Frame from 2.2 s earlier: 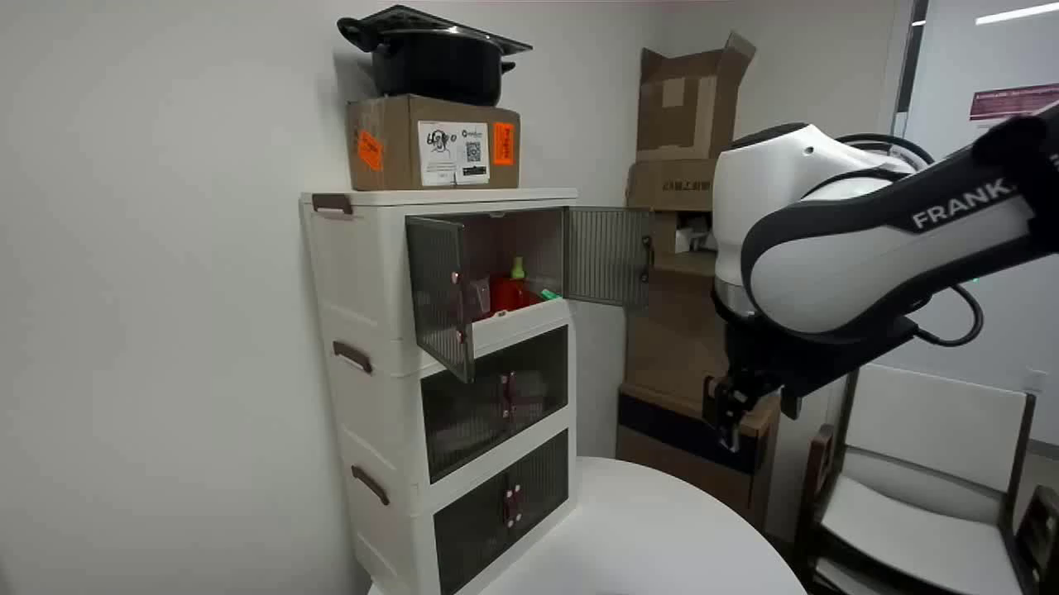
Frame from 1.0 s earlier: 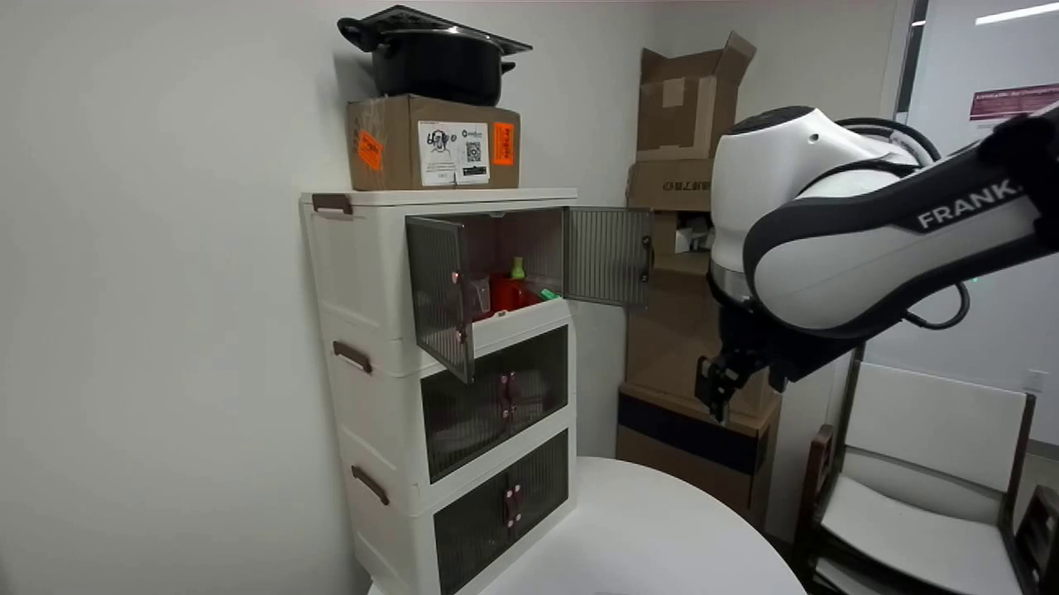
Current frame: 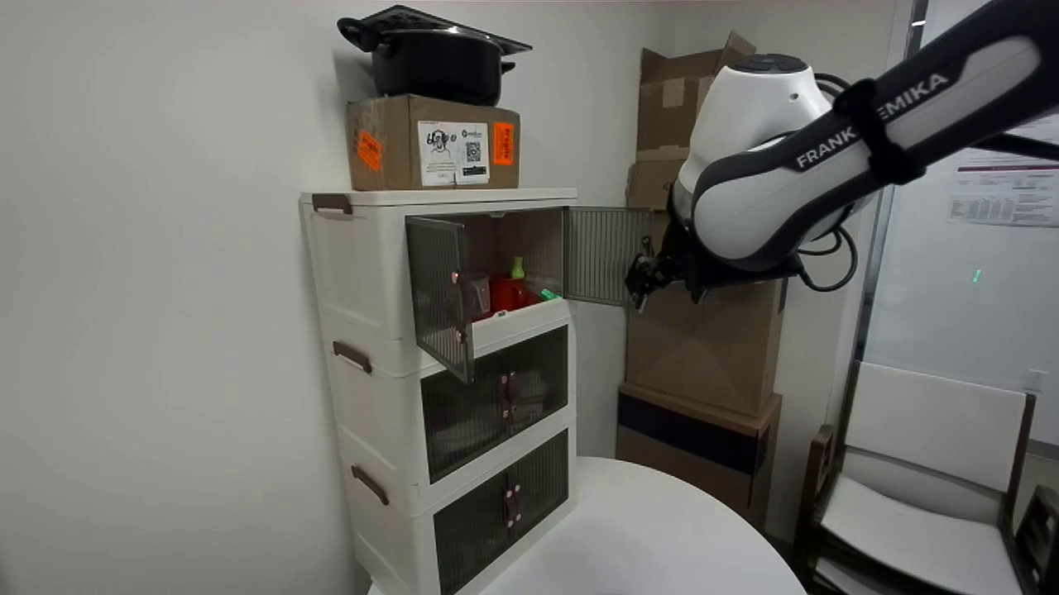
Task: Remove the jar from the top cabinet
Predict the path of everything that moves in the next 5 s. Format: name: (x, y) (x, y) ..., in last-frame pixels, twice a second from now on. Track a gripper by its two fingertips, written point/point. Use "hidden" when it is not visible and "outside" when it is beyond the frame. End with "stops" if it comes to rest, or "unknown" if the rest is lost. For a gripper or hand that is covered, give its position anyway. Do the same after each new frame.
gripper: (691, 299)/(639, 307) (632, 285)/(583, 291) (595, 286)/(547, 289) (596, 284)/(549, 286) (615, 270)/(569, 270) (598, 273)/(553, 274) (565, 281)/(522, 281) (529, 288)/(487, 288) (512, 293)/(470, 293) (505, 293)/(465, 292) (493, 295)/(472, 294)

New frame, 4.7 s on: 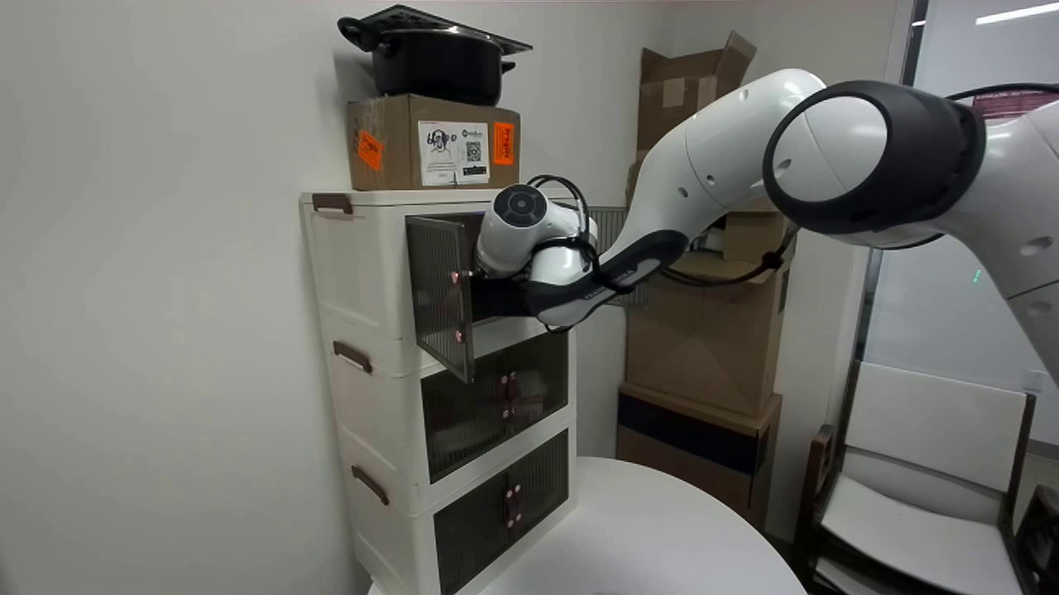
gripper: (501, 294)/(465, 293) (490, 295)/(475, 295) (492, 293)/(472, 292) (487, 282)/(475, 282) (489, 285)/(477, 285) (499, 270)/(487, 270) (519, 269)/(507, 269) (549, 261)/(536, 262) (577, 296)/(564, 297) (590, 335)/(578, 335) (626, 360)/(614, 361)

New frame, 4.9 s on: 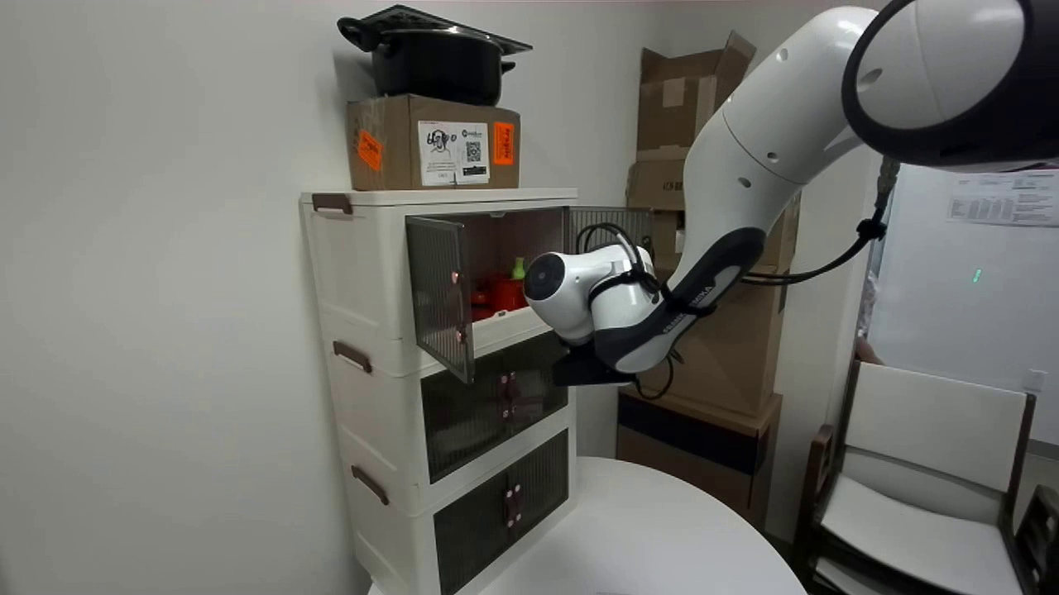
clear plastic jar: hidden hidden hidden (624, 438) (643, 475) (649, 494) (643, 503) (637, 512) (631, 518) (618, 522) (602, 529)
gripper: (619, 354)/(607, 355) (643, 370)/(632, 370) (638, 399)/(627, 399) (620, 425)/(609, 423) (649, 468)/(638, 468) (648, 484)/(637, 484) (647, 493)/(637, 495) (641, 501)/(631, 504) (642, 503)/(628, 508) (641, 486)/(608, 496) (606, 453)/(570, 460)

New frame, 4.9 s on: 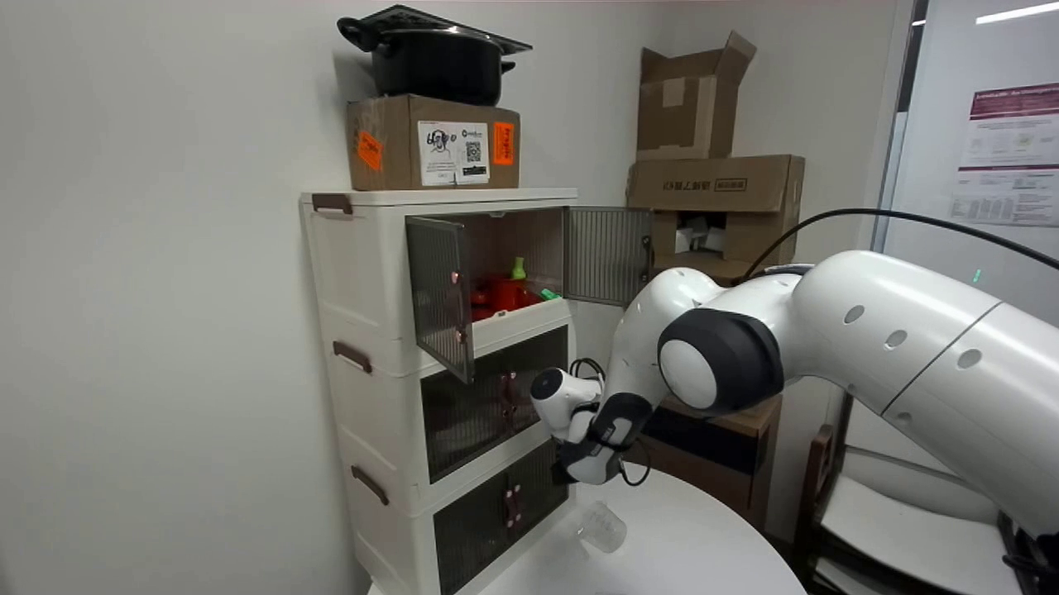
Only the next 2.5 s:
gripper: (616, 464)/(581, 472) (583, 433)/(545, 436) (593, 413)/(550, 419) (604, 379)/(560, 387) (601, 366)/(552, 361) (657, 359)/(611, 368)

